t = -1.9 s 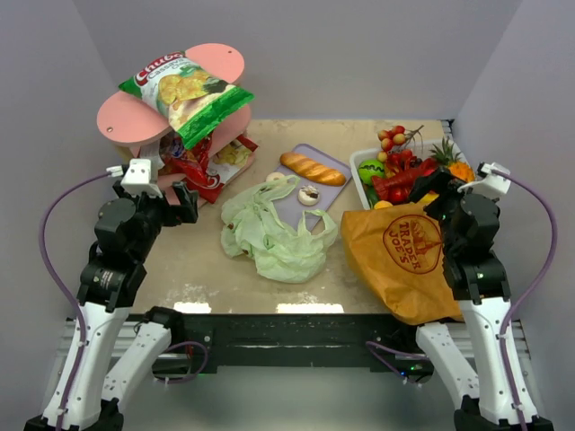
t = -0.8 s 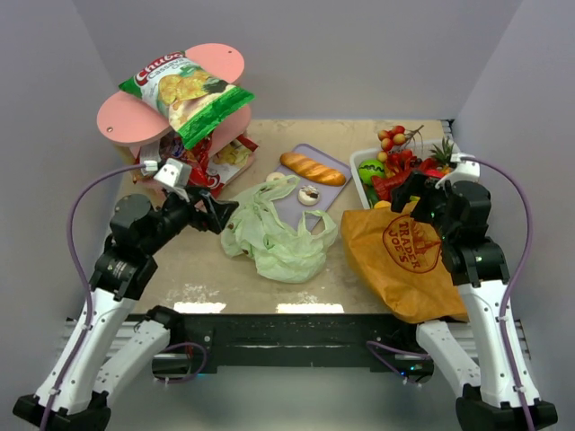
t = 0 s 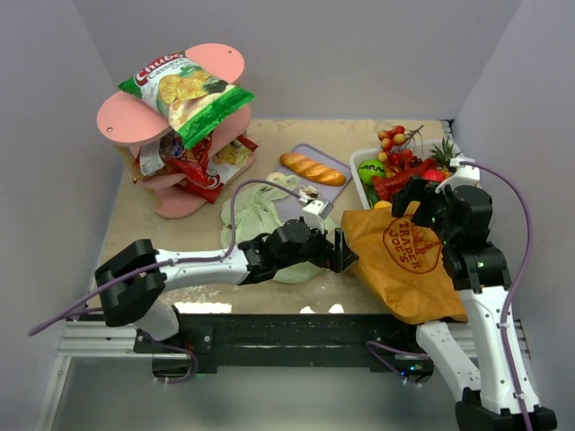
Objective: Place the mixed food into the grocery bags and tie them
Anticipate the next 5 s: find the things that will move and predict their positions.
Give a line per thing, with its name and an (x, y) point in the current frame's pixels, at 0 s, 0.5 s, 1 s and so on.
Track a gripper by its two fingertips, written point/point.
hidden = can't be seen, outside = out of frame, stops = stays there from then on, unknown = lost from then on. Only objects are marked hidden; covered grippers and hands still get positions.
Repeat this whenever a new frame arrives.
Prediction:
orange Trader Joe's tote bag: (413, 261) (419, 263) (394, 256) (343, 250) (317, 249) (313, 249) (311, 248) (309, 244) (312, 235) (322, 239) (314, 248)
light green plastic bag: (274, 233) (274, 233) (274, 233) (271, 232) (261, 230) (258, 229) (257, 229) (254, 229) (253, 229) (253, 230) (244, 229)
robot's left gripper: (333, 245)/(357, 256) (351, 249)/(373, 253) (337, 249)/(337, 249) (276, 226)/(276, 226) (252, 229)/(252, 229) (248, 230)/(248, 230) (249, 230)/(249, 230) (240, 224)/(259, 229) (239, 206)/(267, 218) (243, 204)/(272, 218) (305, 193)/(326, 208)
robot's right gripper: (394, 195)/(428, 200) (395, 195)/(429, 201) (394, 195)/(428, 201) (380, 201)/(412, 204) (360, 220)/(384, 220) (353, 233)/(370, 234) (343, 237)/(361, 238) (351, 231)/(351, 231) (356, 211)/(357, 211) (362, 198)/(363, 198) (344, 207)/(344, 207)

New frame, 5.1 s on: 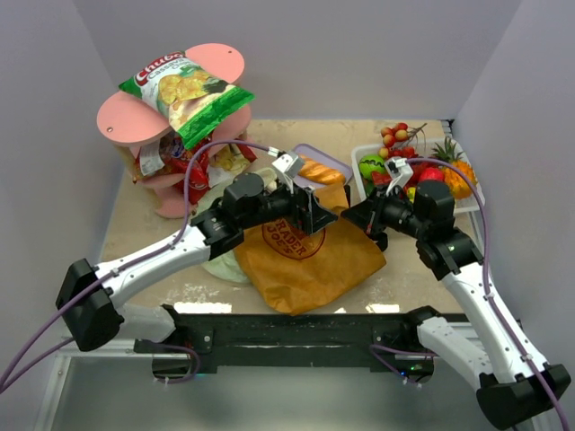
orange Trader Joe's tote bag: (310, 251) (309, 251) (305, 258) (288, 271) (262, 278) (257, 279) (256, 277) (265, 275) (277, 262) (291, 236) (301, 228)
light green plastic bag: (240, 229) (239, 229) (236, 231) (226, 237) (208, 255) (200, 260) (198, 262) (204, 261) (211, 258) (214, 256) (221, 255)
robot's left gripper: (318, 199)/(337, 215) (316, 195)/(332, 219) (329, 218)/(329, 218) (303, 231)/(303, 231) (274, 235)/(274, 235) (266, 231)/(266, 231) (266, 230)/(266, 230) (273, 230)/(273, 230) (273, 230)/(273, 230) (258, 205)/(275, 243) (235, 175)/(264, 201)
robot's right gripper: (343, 212)/(343, 212) (342, 214)/(343, 214) (341, 216)/(345, 214) (343, 190)/(366, 181) (335, 236)/(355, 226) (325, 261)/(340, 261) (323, 265)/(337, 276) (325, 256)/(330, 268) (330, 254)/(330, 255) (340, 221)/(341, 221) (346, 215)/(346, 215)

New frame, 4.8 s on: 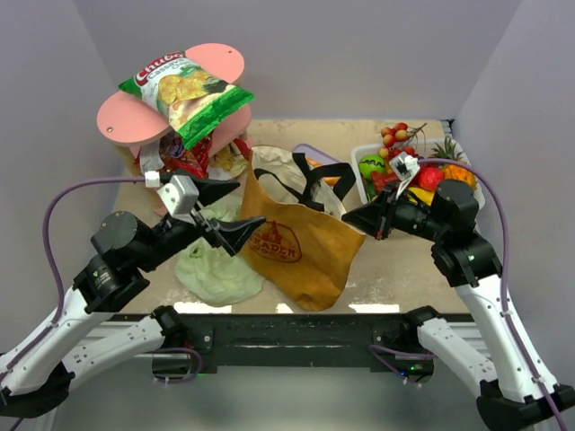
orange Trader Joe's tote bag: (299, 228) (303, 228) (304, 233) (313, 233) (322, 234) (328, 236) stops
light green plastic bag: (218, 253) (225, 257) (225, 261) (231, 260) (236, 258) stops
robot's left gripper: (241, 183)/(266, 215) (241, 180)/(271, 199) (216, 188)/(248, 204) (252, 210)/(257, 213) (285, 212)/(285, 212) (269, 192)/(293, 216) (247, 73)/(284, 93) (119, 73)/(156, 57) (151, 117)/(175, 94) (159, 113)/(174, 95) (164, 100)/(164, 100)
robot's right gripper: (344, 215)/(344, 214) (350, 220)/(350, 220) (353, 224)/(354, 223) (356, 220)/(356, 220) (371, 208)/(371, 208) (374, 209)/(375, 208) (372, 206)/(373, 205) (369, 208)/(370, 208) stops

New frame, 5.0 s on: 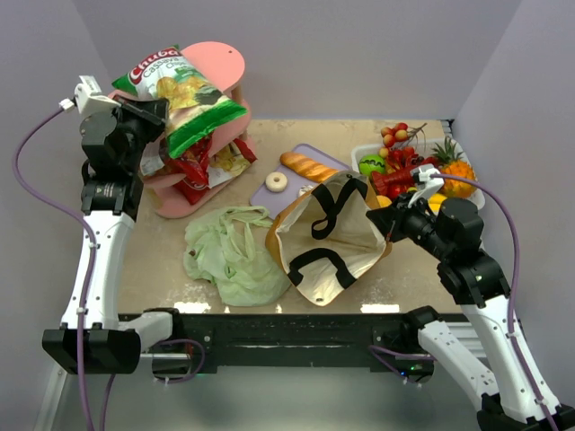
orange Trader Joe's tote bag: (328, 236) (328, 235) (330, 234) (332, 243) (332, 241) (333, 232) (335, 224) (337, 221) (340, 221) stops
light green plastic bag: (236, 255) (236, 255) (236, 255) (237, 262) (238, 262) (242, 264) (246, 262) (247, 261) stops
green Chuba cassava chips bag: (179, 98) (200, 104) (283, 122) (339, 142) (356, 154) (342, 181) (337, 200) (335, 208) (338, 213) (341, 215) (345, 221)
robot's left gripper: (164, 100)/(164, 100) (190, 105)/(190, 105) (267, 127)/(267, 127) (312, 152)/(312, 152) (328, 169)/(328, 169) (313, 196)/(313, 196) (317, 213)/(317, 213) (309, 216)/(309, 216) (316, 219)/(316, 219) (317, 222)/(317, 222) (315, 222)/(315, 225)
robot's right gripper: (368, 211)/(369, 211) (366, 210)/(367, 210) (366, 208)/(367, 207) (366, 207)/(367, 207) (366, 207)/(366, 207) (371, 203)/(372, 203) (378, 200)/(378, 200) (388, 194)/(389, 194) (393, 193)/(394, 193) (401, 195)/(401, 195) (397, 189)/(398, 189)

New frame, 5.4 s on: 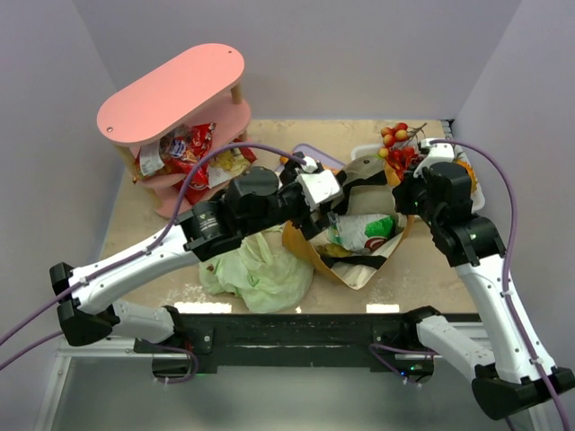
orange Trader Joe's tote bag: (349, 224) (349, 224) (349, 217) (350, 208) (350, 202) (338, 215) stops
green Chuba cassava chips bag: (353, 234) (352, 234) (352, 230) (352, 224) (351, 221) (341, 234) stops
robot's left gripper: (317, 175)/(336, 213) (288, 176)/(316, 205) (296, 193)/(296, 193) (297, 190)/(297, 190) (302, 174)/(302, 175) (294, 191)/(295, 191) (253, 154)/(284, 170) (181, 151)/(218, 152) (173, 169)/(209, 168) (179, 162)/(204, 159) (195, 163)/(195, 163)
robot's right gripper: (396, 189)/(397, 189) (395, 189)/(395, 189) (387, 192)/(413, 192) (391, 208)/(413, 208) (413, 190)/(414, 190) (392, 206)/(393, 206) (387, 199)/(388, 199) stops

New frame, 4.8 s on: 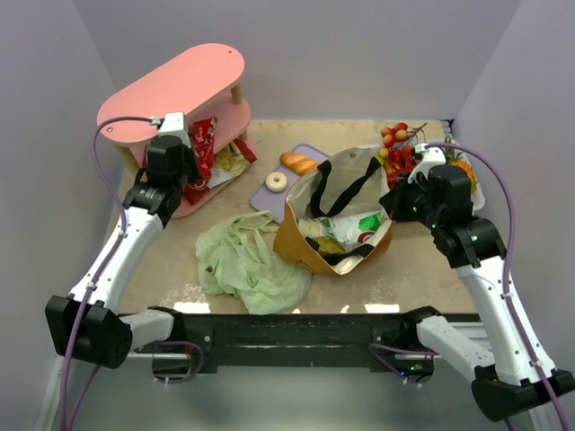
shiny red snack bag: (181, 151) (192, 160) (226, 170) (252, 164) (278, 145) (327, 173) (344, 181) (353, 199) (332, 224) stops
robot's left gripper: (190, 162)/(196, 162) (202, 168)/(202, 168) (225, 172)/(225, 172) (238, 156)/(238, 156) (271, 137)/(271, 137) (314, 167)/(314, 167) (320, 169)/(320, 169) (346, 187)/(346, 187) (323, 157)/(340, 185) (226, 137)/(259, 147) (197, 200)/(228, 198)
robot's right gripper: (383, 199)/(384, 199) (384, 199)/(385, 199) (386, 199)/(387, 199) (386, 199)/(387, 199) (386, 199)/(387, 199) (385, 199)/(386, 199) (387, 201)/(388, 201) (389, 202)/(390, 202) (394, 206)/(395, 206) stops

